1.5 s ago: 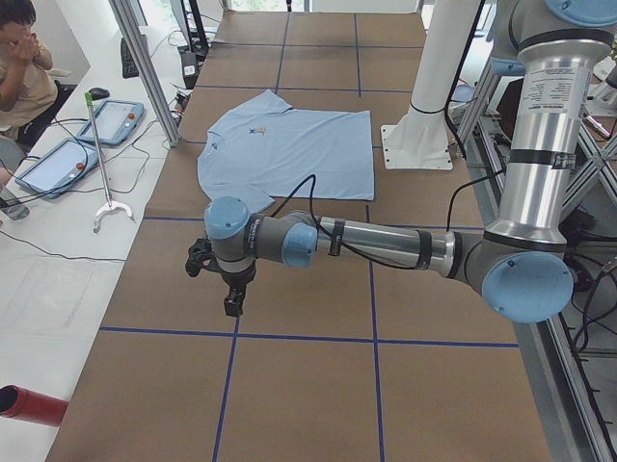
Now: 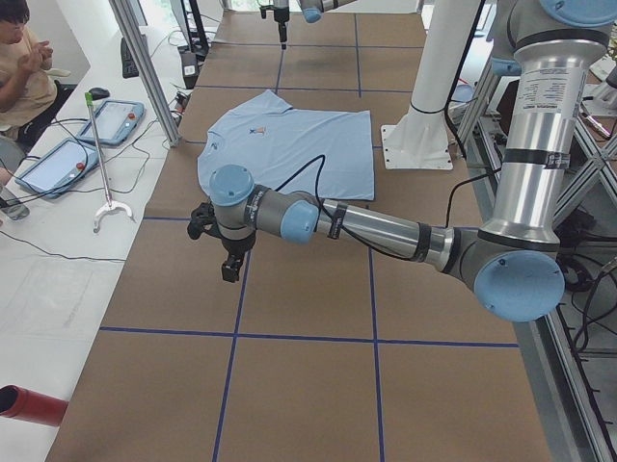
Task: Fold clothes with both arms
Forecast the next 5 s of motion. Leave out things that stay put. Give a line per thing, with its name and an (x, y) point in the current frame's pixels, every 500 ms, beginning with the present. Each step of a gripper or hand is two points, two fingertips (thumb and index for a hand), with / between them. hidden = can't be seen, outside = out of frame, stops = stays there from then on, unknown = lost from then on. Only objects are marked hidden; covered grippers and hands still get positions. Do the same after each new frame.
hand on the left: (37, 48)/(48, 42) (39, 50)/(49, 48) (40, 52)/(49, 53) (42, 55)/(50, 58) (39, 45)/(46, 50) (36, 35)/(41, 40) (29, 27)/(34, 29) (20, 20)/(26, 19) (12, 14)/(19, 10) stops
hand on the right: (43, 47)/(50, 46) (44, 49)/(52, 49) (45, 50)/(54, 52) (46, 52)/(56, 55) (62, 59)/(72, 57) (79, 67)/(89, 60) (85, 70)/(94, 61) stops
robot's left gripper: (236, 274)/(249, 245) (233, 256)/(248, 228) (233, 257)/(248, 230) (231, 259)/(248, 232) (232, 260)/(248, 232) (234, 263)/(251, 236) (234, 261)/(251, 234) (235, 259)/(252, 232) (237, 255)/(253, 228) (244, 231)/(254, 205) (241, 221)/(247, 200)
robot's right gripper: (284, 53)/(282, 46) (273, 70)/(275, 63) (267, 83)/(271, 75) (264, 89)/(269, 81) (267, 93)/(271, 87) (268, 92)/(268, 92) (262, 100)/(262, 100) (257, 120)/(257, 120) (252, 134)/(256, 129) (268, 124)/(274, 118) (294, 100)/(298, 97)

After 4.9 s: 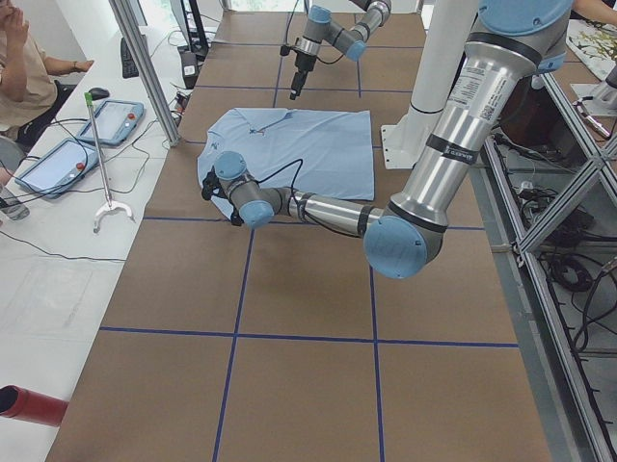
hand on the left: (12, 15)/(19, 10) (20, 23)/(31, 20) (28, 30)/(43, 30) (46, 46)/(60, 49) (66, 67)/(76, 69) (73, 78)/(82, 75) (81, 89)/(88, 82) (84, 94)/(91, 85) stops
hand on the right: (84, 69)/(94, 62) (84, 70)/(93, 62) (84, 70)/(93, 63) (83, 70)/(93, 64) (76, 65)/(84, 58) (56, 52)/(58, 44) (36, 39)/(33, 30) (26, 34)/(22, 23) stops
robot's left gripper: (242, 221)/(248, 198) (235, 226)/(241, 209) (234, 226)/(238, 214) (235, 206)/(235, 205) (248, 170)/(248, 170) (237, 170)/(237, 169) (245, 158)/(246, 150) (272, 144)/(272, 127) (296, 148)/(296, 131) (302, 151)/(301, 132) (302, 149)/(301, 130)
robot's right gripper: (291, 102)/(296, 98) (296, 99)/(301, 95) (297, 100)/(301, 96) (298, 102)/(302, 97) (300, 103)/(304, 98) (301, 104)/(304, 99) (300, 103)/(304, 98) (301, 100)/(306, 96) (335, 107)/(343, 101) (358, 114)/(365, 107) (360, 114)/(366, 108)

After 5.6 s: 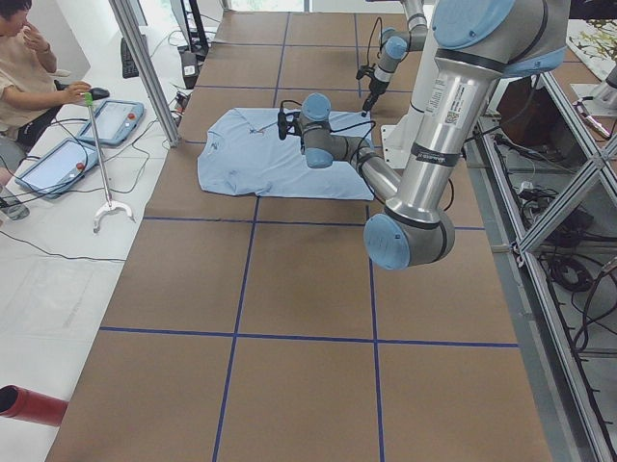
hand on the left: (84, 94)/(91, 85) (84, 94)/(91, 85) (84, 94)/(91, 85) (84, 94)/(91, 86) (84, 94)/(91, 86) (84, 94)/(91, 86) (84, 94)/(91, 86) (84, 94)/(91, 86) (77, 85)/(84, 79) (61, 63)/(70, 64) (29, 38)/(36, 33)
hand on the right: (27, 36)/(24, 23) (31, 39)/(28, 28) (35, 42)/(31, 33) (35, 43)/(31, 33) (30, 40)/(27, 28) (26, 37)/(22, 23) (26, 36)/(22, 23) (25, 36)/(22, 22) (27, 35)/(25, 23) (31, 35)/(32, 25) (42, 41)/(47, 36)
robot's left gripper: (302, 149)/(302, 130) (302, 150)/(301, 131) (310, 152)/(308, 133) (354, 182)/(349, 166) (376, 193)/(370, 179) (378, 197)/(372, 183) (377, 200)/(372, 188) (374, 197)/(374, 197) (372, 192)/(372, 192) (379, 175)/(379, 175) (389, 160)/(389, 160)
robot's right gripper: (364, 117)/(368, 112) (368, 116)/(369, 114) (366, 113)/(366, 113) (366, 112)/(366, 112) (366, 112)/(366, 112) (365, 112)/(366, 112) (365, 112)/(365, 112) (365, 112)/(366, 112) (364, 110)/(364, 110) (366, 100)/(366, 100) (368, 91)/(369, 91)

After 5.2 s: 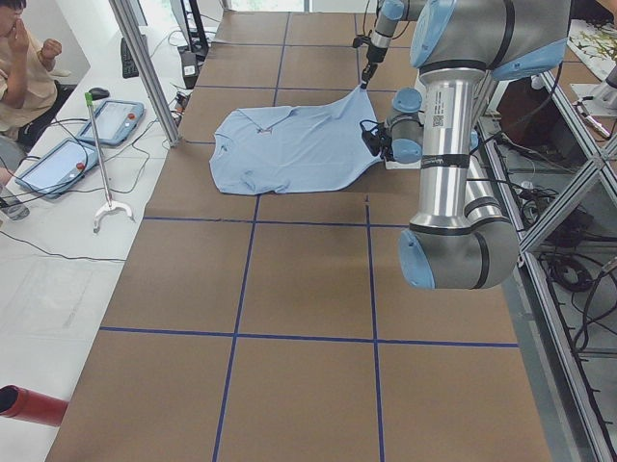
light blue t-shirt: (294, 147) (284, 148) (273, 149) (263, 150) stops
hand on the left: (14, 28)/(20, 20) (24, 35)/(32, 30) (34, 42)/(43, 40) (44, 49)/(54, 49) (44, 48)/(55, 49) (44, 47)/(55, 48) (39, 39)/(49, 40) (31, 29)/(41, 30) (25, 21)/(35, 21) (22, 17)/(30, 14) (18, 19)/(25, 15)
hand on the right: (47, 44)/(53, 41) (48, 45)/(55, 43) (49, 46)/(56, 45) (50, 47)/(58, 46) (51, 46)/(57, 45) (51, 46)/(56, 45) (60, 53)/(66, 51) (73, 64)/(81, 60) (80, 71)/(90, 66) stops
robot's left gripper: (380, 157)/(380, 157) (324, 155)/(324, 155) (280, 162)/(280, 162) (251, 169)/(251, 169) (239, 172)/(239, 172) (235, 176)/(235, 175) (234, 184)/(234, 183) (235, 178)/(234, 175) (241, 166)/(240, 162) (247, 169)/(246, 165) (247, 170)/(246, 165)
robot's right gripper: (362, 89)/(362, 89) (318, 90)/(319, 89) (276, 92)/(276, 91) (256, 97)/(256, 96) (246, 102)/(246, 101) (246, 103)/(246, 103) (244, 105)/(247, 102) (246, 104)/(253, 98) (279, 100)/(287, 95) (291, 104)/(301, 99) (294, 107)/(304, 101)

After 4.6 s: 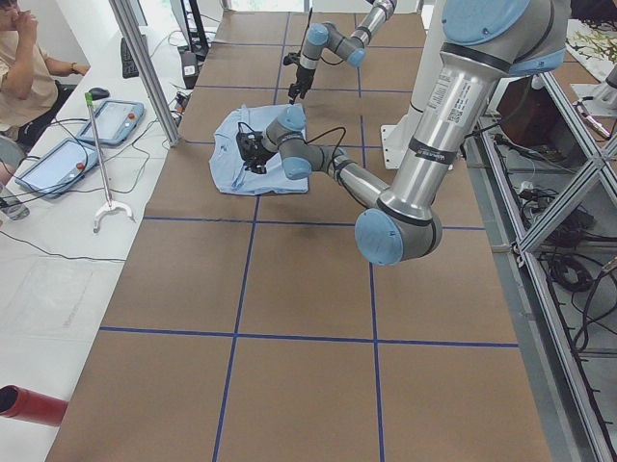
light blue t-shirt: (260, 151) (260, 151) (264, 150) (274, 145) (285, 140) (297, 136) (311, 133) (321, 131) stops
hand on the left: (21, 16)/(29, 13) (17, 20)/(24, 15) (23, 30)/(30, 25) (52, 54)/(59, 48) (80, 79)/(87, 71) (94, 91)/(103, 84) (96, 93)/(106, 87) stops
robot's left gripper: (247, 170)/(246, 166) (247, 170)/(246, 165) (247, 169)/(246, 165) (248, 171)/(246, 166) (249, 171)/(248, 167) (254, 169)/(253, 163) (268, 159)/(266, 153) (302, 157)/(299, 148) (322, 174)/(317, 164) (322, 180)/(317, 171) (323, 180)/(318, 171)
robot's right gripper: (292, 105)/(302, 99) (295, 107)/(304, 102) (297, 109)/(306, 104) (301, 108)/(302, 107) (314, 100)/(314, 100) (365, 98)/(365, 98) (389, 103)/(391, 100) (374, 98)/(380, 91) (353, 94)/(361, 89) stops

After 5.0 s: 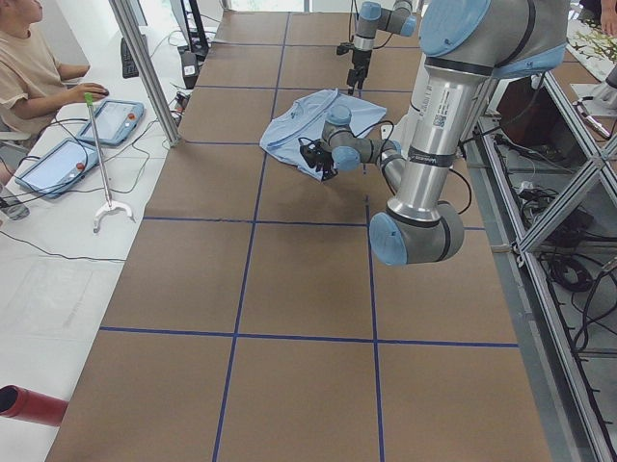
light blue t-shirt: (321, 131) (321, 131) (321, 131) (321, 131) (321, 131) (316, 134) (304, 136) (288, 138) (285, 138) (282, 139) (280, 140)
hand on the left: (97, 95)/(108, 91) (97, 95)/(108, 91) (97, 95)/(108, 91) (97, 95)/(108, 91) (97, 95)/(108, 91) (97, 95)/(108, 91) (97, 95)/(108, 92) (97, 95)/(109, 92) (75, 68)/(82, 62) (52, 41)/(55, 32) (34, 19)/(34, 8)
robot's left gripper: (323, 180)/(318, 171) (324, 181)/(319, 173) (326, 181)/(320, 174) (327, 182)/(322, 175) (325, 177)/(325, 177) (311, 178)/(311, 177) (269, 166)/(269, 166) (233, 153)/(233, 153) (218, 152)/(218, 151) (220, 156)/(219, 150) (237, 161)/(236, 152)
robot's right gripper: (351, 96)/(360, 90) (351, 96)/(359, 91) (351, 96)/(359, 91) (351, 96)/(359, 91) (351, 96)/(359, 91) (347, 97)/(356, 93) (344, 100)/(353, 95) (343, 100)/(352, 96) (339, 99)/(348, 95) (339, 106)/(348, 101) (341, 119)/(344, 109)

